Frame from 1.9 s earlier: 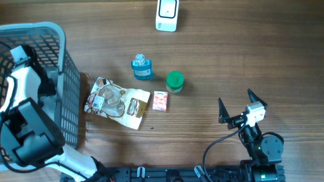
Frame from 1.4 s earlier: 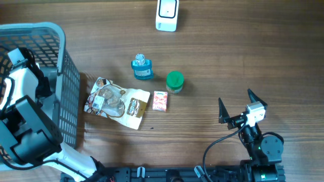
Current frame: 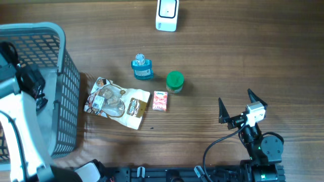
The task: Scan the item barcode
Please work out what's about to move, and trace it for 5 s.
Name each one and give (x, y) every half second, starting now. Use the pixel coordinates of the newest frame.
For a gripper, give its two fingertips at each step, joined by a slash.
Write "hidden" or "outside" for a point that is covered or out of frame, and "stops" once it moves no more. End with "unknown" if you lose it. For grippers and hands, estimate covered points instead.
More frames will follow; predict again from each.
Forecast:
small silver and red packet: (35, 99) (35, 99) hidden hidden (78, 58) (171, 45) (170, 28) (171, 10) hidden hidden hidden
robot's left gripper: outside/(28, 76) (24, 100)/(44, 95) (32, 104)/(32, 103) (9, 89)/(9, 89) (87, 73)/(87, 73) (179, 60)/(179, 60) (177, 51)/(177, 51) (169, 19)/(169, 19) outside (156, 0)/(156, 0) (154, 9)/(154, 9)

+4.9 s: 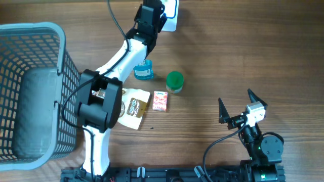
small silver and red packet: hidden (158, 9) (150, 11) (151, 12) (152, 13) (151, 10) (153, 5) (166, 2) (194, 10) (209, 40) (205, 49)
robot's left gripper: (153, 6)/(153, 6) (154, 13)/(154, 13) (144, 11)/(144, 11) (146, 12)/(146, 12) (148, 14)/(148, 14) (148, 8)/(148, 8) (144, 7)/(144, 7) outside (182, 26)/(182, 26) (200, 50)/(200, 50) (195, 58)/(195, 58)
robot's right gripper: (220, 99)/(246, 90) (220, 99)/(247, 90) (220, 99)/(247, 90) (220, 99)/(247, 90) (223, 98)/(251, 89) (218, 100)/(246, 89) (216, 101)/(243, 89) (232, 104)/(264, 94) (225, 114)/(244, 107) (225, 88)/(239, 84) (217, 69)/(232, 57)

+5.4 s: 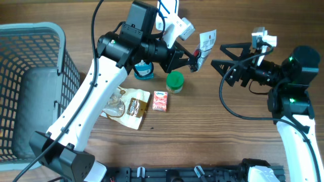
small silver and red packet: (204, 50) (204, 50) (203, 51) (205, 49) (224, 46) (290, 59) (307, 96) (311, 98) stops
robot's left gripper: (194, 59)/(194, 59) (194, 59)/(194, 59) (195, 60)/(195, 60) (195, 59)/(195, 59) (188, 51)/(202, 67) (188, 51)/(202, 67) (187, 50)/(201, 66) (186, 50)/(201, 66) (177, 37)/(196, 55) (107, 22)/(137, 17) (108, 27)/(137, 22)
robot's right gripper: (213, 62)/(220, 48) (208, 61)/(214, 46) (200, 55)/(204, 43) (200, 52)/(202, 46) (213, 45)/(216, 39) (306, 59)/(311, 66) (318, 89)/(323, 99) outside (308, 73)/(318, 98) (218, 82)/(240, 96) (185, 61)/(195, 85)

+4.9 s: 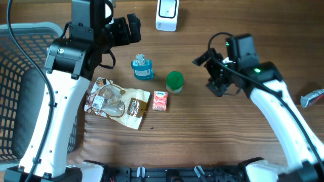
small jar with green lid: (175, 82) (175, 82) (175, 82) (175, 82) (187, 81) (204, 81) (204, 81) (202, 81) hidden hidden (198, 69)
robot's left gripper: (109, 27)/(138, 23) (109, 28)/(138, 23) (109, 30)/(138, 24) (109, 30)/(138, 25) (109, 31)/(138, 26) (109, 32)/(138, 27) (108, 33)/(138, 28) stops
robot's right gripper: (194, 61)/(207, 83) (173, 68)/(179, 92) (170, 74)/(172, 97) (174, 75)/(177, 90) (174, 79)/(189, 81) (199, 78)/(221, 69) (190, 73)/(213, 79) (198, 70)/(205, 93) (200, 69)/(200, 92) (202, 75)/(202, 89) (191, 69)/(207, 71)

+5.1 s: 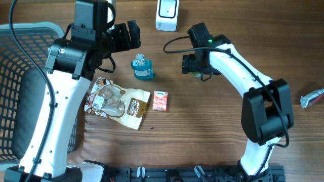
small jar with green lid: (198, 69) (197, 68) (197, 68) (198, 68) (200, 68) (199, 68) (193, 88) (186, 88) (170, 48) (175, 8) (172, 1)
robot's left gripper: (108, 36)/(137, 31) (108, 37)/(137, 32) (108, 37)/(137, 32) (108, 37)/(137, 32) (108, 37)/(137, 32) (108, 37)/(137, 32) (108, 40)/(137, 35) stops
robot's right gripper: (187, 69)/(210, 70) (186, 65)/(208, 70) (184, 68)/(205, 72) (191, 68)/(209, 69) (193, 70)/(208, 70) (191, 68)/(207, 69) (182, 88)/(197, 94) (174, 86)/(188, 96) (162, 45)/(172, 48) (168, 9)/(181, 4) outside

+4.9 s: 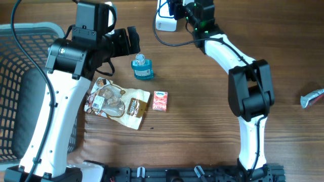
small jar with green lid: (172, 0) (169, 3) (165, 7) (163, 6) hidden hidden hidden hidden (284, 67) (284, 63) (285, 66)
robot's left gripper: (108, 43)/(137, 38) (107, 43)/(136, 38) (107, 43)/(136, 38) (107, 43)/(136, 38) (106, 42)/(135, 37) (105, 42)/(135, 37) (104, 42)/(134, 37) (105, 43)/(135, 38) (106, 45)/(135, 40) (107, 30)/(137, 26) (79, 12)/(114, 8)
robot's right gripper: outside (162, 1)/outside (158, 9)/(172, 3) (157, 5)/outside (156, 8)/(170, 1) outside outside (277, 40)/(288, 53) (294, 57)/(299, 79) (278, 12)/(293, 36) (166, 49)/(193, 53)

